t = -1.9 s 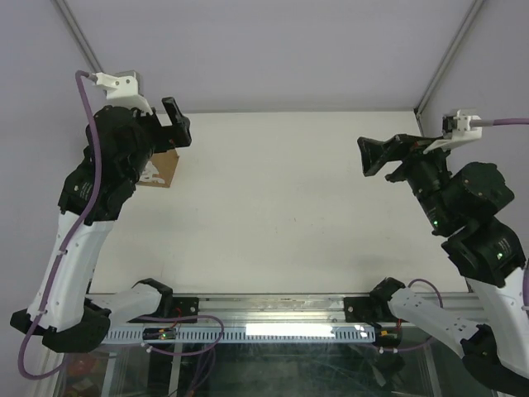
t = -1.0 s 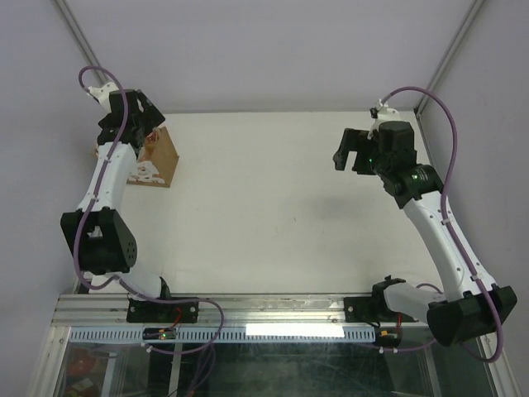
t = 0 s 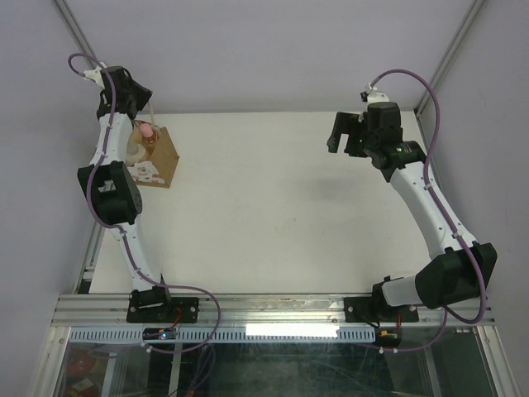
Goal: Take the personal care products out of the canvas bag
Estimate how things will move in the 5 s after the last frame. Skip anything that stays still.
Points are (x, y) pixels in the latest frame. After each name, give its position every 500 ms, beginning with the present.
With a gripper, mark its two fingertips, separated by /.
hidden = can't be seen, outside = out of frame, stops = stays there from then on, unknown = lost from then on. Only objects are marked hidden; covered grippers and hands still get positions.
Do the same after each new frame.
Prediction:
brown canvas bag: (151, 157) (153, 156) (184, 150) (231, 157) (242, 160) stops
orange bottle with pink cap: (150, 141) (163, 139) hidden hidden hidden (232, 160) stops
round cream bottle: (137, 154) hidden hidden hidden hidden (238, 151) stops
white bottle with dark cap: hidden (129, 136) (173, 125) hidden hidden (249, 136) (249, 136) (249, 136) hidden hidden hidden
robot's left gripper: (147, 95)/(150, 91) (181, 101)/(182, 99) (231, 119)/(233, 118) (274, 157)/(275, 157) (255, 150)/(276, 152) (204, 126)/(232, 124) (182, 127)/(208, 116) (185, 133)/(211, 123) stops
robot's right gripper: (329, 142)/(358, 145) (326, 143)/(354, 146) (327, 152)/(355, 155) (315, 156)/(344, 157) (291, 141)/(318, 141) (260, 135)/(279, 130) (248, 146)/(255, 142) (248, 153)/(255, 148) (245, 154)/(252, 149) (249, 154)/(252, 152) (249, 149)/(251, 148)

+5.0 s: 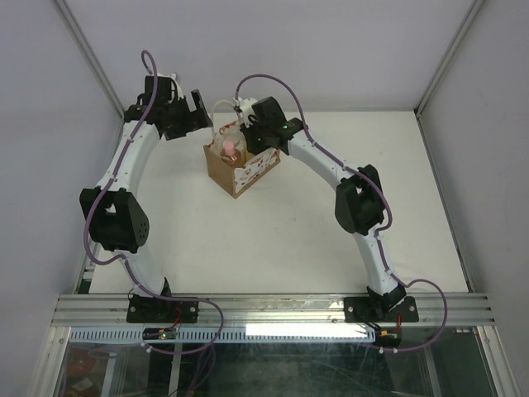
beige squeeze tube: (249, 156) (258, 133) (282, 104) (309, 95) (312, 109) (323, 129) (341, 126) (343, 130) stops
robot's right gripper: (249, 149)/(251, 148) (257, 121)/(259, 120) (295, 82)/(296, 83) (325, 85)/(326, 86) (317, 95)/(317, 96) (332, 118)/(333, 118) (342, 105)/(343, 105) (345, 110)/(345, 110) (338, 119)/(351, 118) (336, 114)/(355, 112) (255, 114)/(273, 103)

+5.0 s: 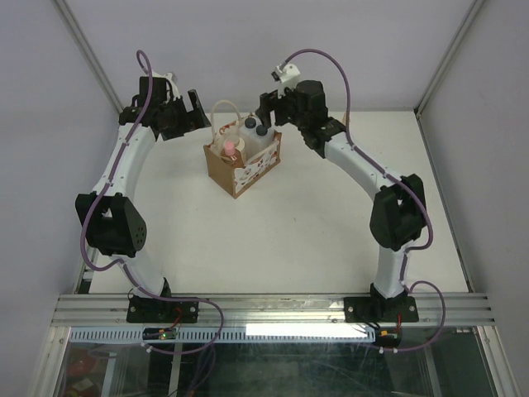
orange bottle with pink cap: (232, 160) (232, 160) (232, 160) (232, 160) (232, 160) (232, 160) (232, 160) (234, 159) (236, 158) (242, 149) (253, 134)
robot's left gripper: (183, 133)/(208, 124) (182, 137)/(208, 128) (179, 137)/(205, 129) (177, 140)/(204, 131) (177, 140)/(203, 132) (177, 140)/(204, 132) (174, 141)/(201, 133) (173, 142)/(201, 134) (176, 144)/(203, 135) stops
robot's right gripper: (256, 113)/(275, 103) (221, 162)/(233, 145) (223, 160)/(234, 144) (225, 159)/(236, 144) (227, 160)/(239, 143) (232, 162)/(244, 144) (224, 165)/(234, 148) (224, 163)/(232, 152) (228, 158)/(238, 149) (237, 138)/(249, 133) (251, 115)/(264, 116)

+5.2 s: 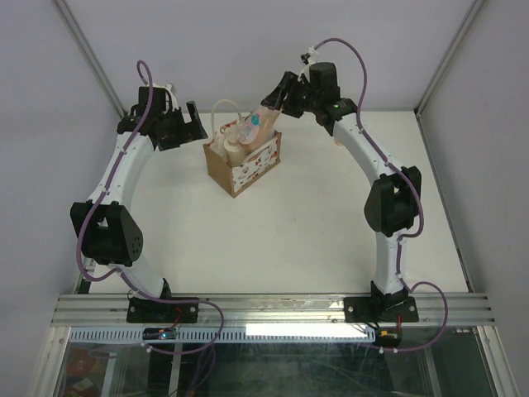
orange bottle with pink cap: (258, 127) (298, 115) (338, 139) (350, 145) (348, 144) (352, 144) (351, 145) stops
robot's left gripper: (179, 144)/(205, 136) (181, 145)/(207, 135) (182, 144)/(208, 134) (182, 143)/(208, 133) (182, 143)/(208, 133) (182, 143)/(208, 133) (182, 143)/(208, 133) (181, 148)/(207, 138) (183, 144)/(209, 133) (190, 147)/(216, 136) (192, 152)/(217, 141)
robot's right gripper: (264, 102)/(275, 107) (321, 78)/(329, 88) (344, 120)/(356, 125) (348, 127)/(362, 127) (343, 129)/(358, 126) (347, 129)/(361, 126) (347, 127)/(362, 127) (348, 131)/(363, 130) (343, 120)/(371, 119) (330, 122)/(359, 122) (283, 122)/(310, 117)

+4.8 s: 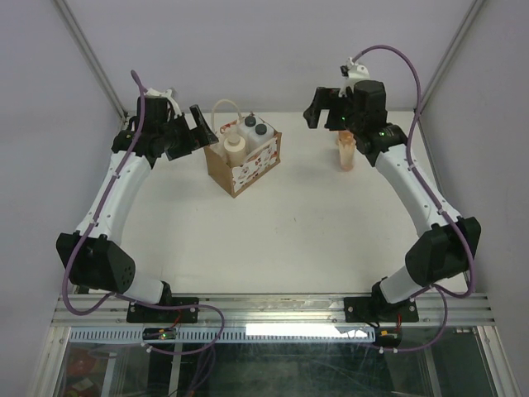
brown canvas bag: (242, 160) (242, 160) (242, 160) (242, 160) (242, 160) (240, 157) (241, 156) (249, 162) (258, 170) stops
round cream bottle: (236, 153) (236, 153) (236, 153) (236, 153) (236, 153) hidden hidden hidden (264, 174) stops
white bottle with dark cap: (249, 135) (249, 135) hidden (249, 135) (249, 135) (247, 133) (247, 131) (249, 138) (250, 149) stops
robot's left gripper: (191, 150)/(217, 139) (189, 160)/(214, 147) (185, 159)/(211, 148) (179, 159)/(207, 150) (176, 158)/(205, 150) (174, 158)/(203, 152) (173, 158)/(202, 152) (175, 158)/(204, 151) (203, 160)/(229, 155) (203, 156)/(229, 151) (203, 153)/(229, 148)
robot's right gripper: (304, 114)/(332, 113) (263, 132)/(287, 125) (230, 133)/(251, 125) (226, 151)/(247, 145) (225, 151)/(247, 145) (224, 150)/(245, 144) (225, 149)/(243, 142) (247, 168)/(265, 159) (259, 173)/(276, 163) (252, 173)/(274, 160) (254, 173)/(277, 159)

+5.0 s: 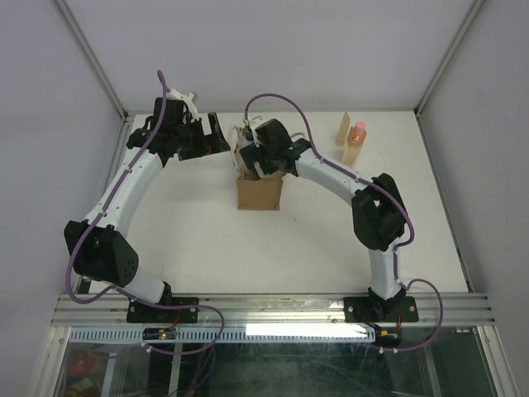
round cream bottle: (263, 174) (263, 175) (261, 169) (263, 154) (315, 123) (354, 166) (359, 175) stops
robot's right gripper: (254, 173)/(277, 160) (255, 178)/(273, 167) (251, 170)/(269, 161) (258, 139)/(276, 139) (317, 108)/(331, 117) (350, 157)/(371, 162) (354, 167)/(375, 169) (351, 168)/(371, 168) (349, 154)/(378, 155) (305, 145)/(334, 144) (262, 139)/(282, 135)

